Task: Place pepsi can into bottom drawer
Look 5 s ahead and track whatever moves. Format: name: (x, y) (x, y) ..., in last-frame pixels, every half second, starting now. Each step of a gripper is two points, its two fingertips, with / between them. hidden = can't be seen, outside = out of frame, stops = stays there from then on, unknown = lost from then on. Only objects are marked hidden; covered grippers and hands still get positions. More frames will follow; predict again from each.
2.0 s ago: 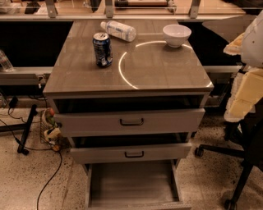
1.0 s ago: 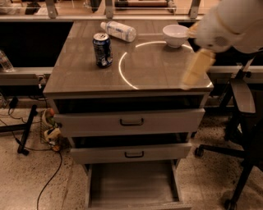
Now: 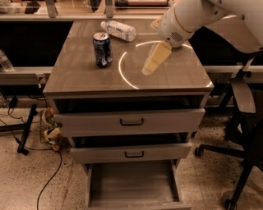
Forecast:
blue pepsi can: (103, 50) (103, 50) (103, 50) (103, 50) (103, 50) (104, 50) (106, 53) (104, 57) (102, 64) (111, 75) (130, 84)
robot gripper: (146, 72)/(152, 25) (130, 70)/(138, 28) (114, 67)/(124, 31) (99, 64)/(111, 35) (94, 58)/(104, 39) (92, 55)/(101, 41) (93, 57)/(103, 42) (92, 62)/(101, 46) (89, 71)/(98, 53) (96, 83)/(107, 62) (114, 92)/(125, 68)

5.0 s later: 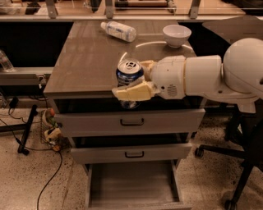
blue pepsi can: (130, 84) (133, 104) (140, 121) (149, 137) (159, 154) (166, 164) (174, 174) (171, 180) (168, 180) (157, 179) (150, 178)
robot gripper: (114, 92)/(125, 68) (120, 113)/(129, 90) (128, 131)/(136, 108) (139, 147)/(146, 125) (149, 163)/(156, 141) (157, 173)/(163, 153) (166, 183)/(170, 165) (164, 187)/(168, 170) (160, 186)/(164, 170) (149, 185)/(154, 170) (143, 184)/(148, 169)

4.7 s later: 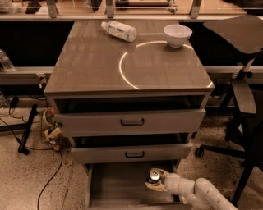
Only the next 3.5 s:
blue pepsi can: (154, 178) (148, 178) (145, 179) (144, 180) (144, 180) (147, 184) stops
robot gripper: (146, 184)/(151, 169) (142, 183)/(147, 169) (139, 185)/(144, 170) (139, 187)/(143, 172) (140, 187)/(144, 172) (141, 197)/(148, 168) (144, 200)/(152, 166) (150, 197)/(162, 164)

